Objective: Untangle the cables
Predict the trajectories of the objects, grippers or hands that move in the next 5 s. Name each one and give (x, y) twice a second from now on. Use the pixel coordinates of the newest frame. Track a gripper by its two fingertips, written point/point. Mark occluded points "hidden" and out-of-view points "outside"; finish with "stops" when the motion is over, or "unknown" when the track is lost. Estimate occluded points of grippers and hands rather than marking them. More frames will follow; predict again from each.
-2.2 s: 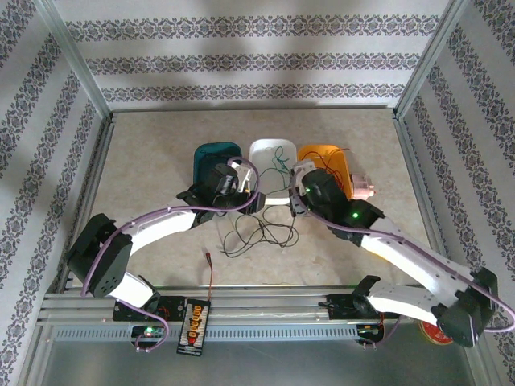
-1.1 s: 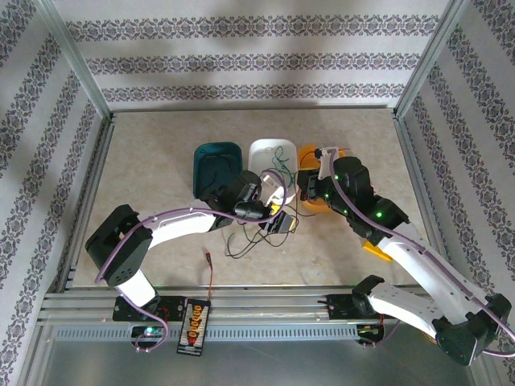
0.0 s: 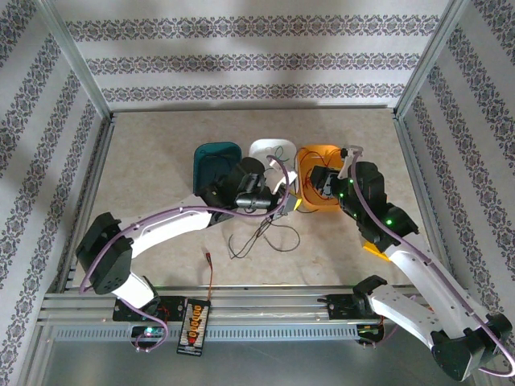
black cable: (277, 217) (279, 209) (281, 196) (275, 179) (273, 174) (271, 172) (269, 172) (267, 173) (278, 187) (285, 191) (267, 176)
black cable: (259, 232) (260, 229) (261, 228) (259, 224) (256, 221) (254, 220) (253, 220) (252, 220) (259, 232) (263, 229) (268, 224)
black cable: (267, 238) (269, 238) (268, 236) (262, 232) (256, 230) (253, 230) (251, 229) (249, 228) (257, 236) (261, 235) (268, 232)
robot's left gripper: (299, 200)/(299, 200) (297, 178)/(297, 178) (283, 145)/(283, 145) (263, 111)/(263, 111) (260, 106)/(260, 106) (260, 107)/(260, 107) (263, 107)/(263, 107) (258, 106)/(258, 106) (269, 124)/(269, 124) (282, 132)/(282, 132) (265, 141)/(265, 141)
robot's right gripper: (315, 168)/(326, 170) (334, 169)/(348, 174) (333, 170)/(347, 176) (332, 173)/(346, 178) (305, 185)/(318, 186) (267, 219)/(279, 213) (254, 213)/(268, 206) (265, 217)/(280, 212) (278, 215)/(291, 211) (274, 216)/(286, 212) (294, 209)/(294, 209)

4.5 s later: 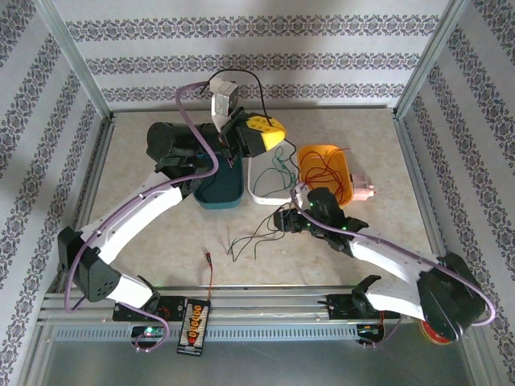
black cable: (285, 191) (267, 176) (248, 160) (231, 165) (214, 175) (208, 177) (198, 176) stops
black cable: (263, 229) (268, 224) (273, 219) (274, 219) (274, 219) (274, 220) (271, 221) stops
black cable: (261, 235) (268, 232) (275, 229) (278, 229) stops
robot's left gripper: (283, 132)/(283, 132) (264, 141)/(264, 141) (241, 100)/(241, 100) (225, 121)/(225, 121) (225, 158)/(225, 158) (223, 175)/(234, 169) (228, 159)/(231, 158) (193, 159)/(205, 153) (165, 198)/(182, 191) (165, 192)/(183, 190) (165, 197)/(182, 197)
robot's right gripper: (274, 216)/(286, 212) (294, 209)/(294, 209) (294, 206)/(294, 206) (295, 207)/(295, 207) (297, 208)/(297, 208) (297, 208)/(297, 208) (293, 211)/(293, 211) (289, 210)/(289, 209) stops

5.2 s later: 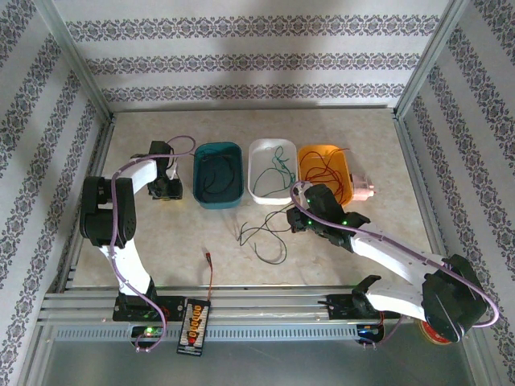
black cable: (196, 176) (196, 174) (203, 167) (212, 164) (214, 168) (215, 173) (213, 174) (213, 174) (213, 174) hidden hidden
black cable: (269, 222) (269, 222) (269, 222) (269, 222) (269, 222) (269, 222) (269, 222) (270, 218) (275, 201) (278, 192) (286, 193)
robot's left gripper: (166, 198)/(177, 198) (171, 200)/(171, 200) (182, 177)/(182, 177) (211, 184)/(211, 184) (213, 187)/(216, 187) (221, 158)/(237, 163) (258, 188)/(269, 201) (274, 209)/(281, 218) (281, 182)/(281, 182) (283, 169)/(283, 169) (292, 175)/(292, 175)
robot's right gripper: (289, 214)/(289, 213) (289, 213)/(290, 213) (289, 213)/(290, 213) (289, 213)/(290, 213) (290, 213)/(291, 212) (289, 212)/(291, 212) (290, 212)/(291, 212) (290, 212)/(292, 212) (300, 207)/(314, 206) (324, 204)/(340, 209) (324, 205)/(340, 210)

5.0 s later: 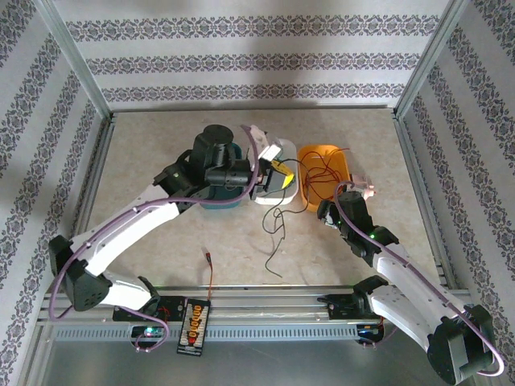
black cable: (286, 193) (269, 194) (252, 161) (218, 161) (222, 168) (220, 173) (218, 177) stops
black cable: (277, 239) (292, 232) stops
robot's left gripper: (292, 175)/(292, 175) (280, 179)/(281, 179) (256, 142)/(256, 143) (216, 130)/(217, 130) (216, 155)/(217, 155) (206, 170)/(206, 170) (204, 178)/(204, 178) (208, 165)/(228, 167) (222, 145)/(246, 150) (279, 216)/(294, 233) (286, 234)/(296, 248)
robot's right gripper: (324, 205)/(340, 210) (324, 205)/(340, 210) (324, 205)/(340, 210) (322, 207)/(338, 211) (322, 207)/(338, 211) (321, 207)/(337, 211) (320, 207)/(337, 212) (318, 209)/(334, 213) (302, 225)/(318, 225) (314, 211)/(331, 214) (324, 208)/(340, 213)

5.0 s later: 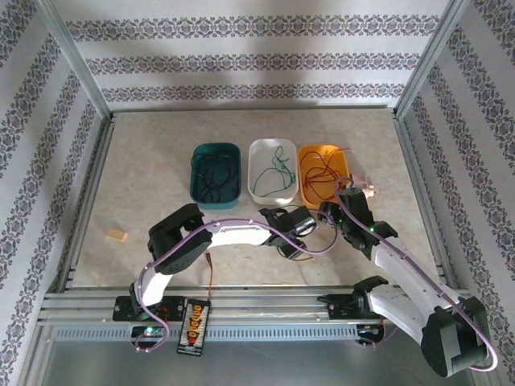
black cable: (294, 231) (296, 233) (286, 227) (258, 202) (231, 177) (218, 173) stops
robot's left gripper: (286, 234)/(296, 248) (289, 240)/(290, 240) (283, 229)/(283, 229) (281, 190)/(281, 190) (220, 154)/(220, 154) (206, 169)/(206, 169) (201, 163)/(219, 166) (180, 152)/(210, 154) (129, 182)/(159, 175) (137, 192)/(165, 187) (145, 183)/(173, 180)
robot's right gripper: (324, 208)/(340, 213) (325, 210)/(341, 215) (327, 208)/(343, 214) (327, 209)/(343, 215) (325, 210)/(341, 216) (325, 211)/(341, 217) (325, 210)/(341, 215) (329, 206)/(348, 212) (341, 184)/(371, 191) (334, 173)/(363, 175) (341, 174)/(369, 177)

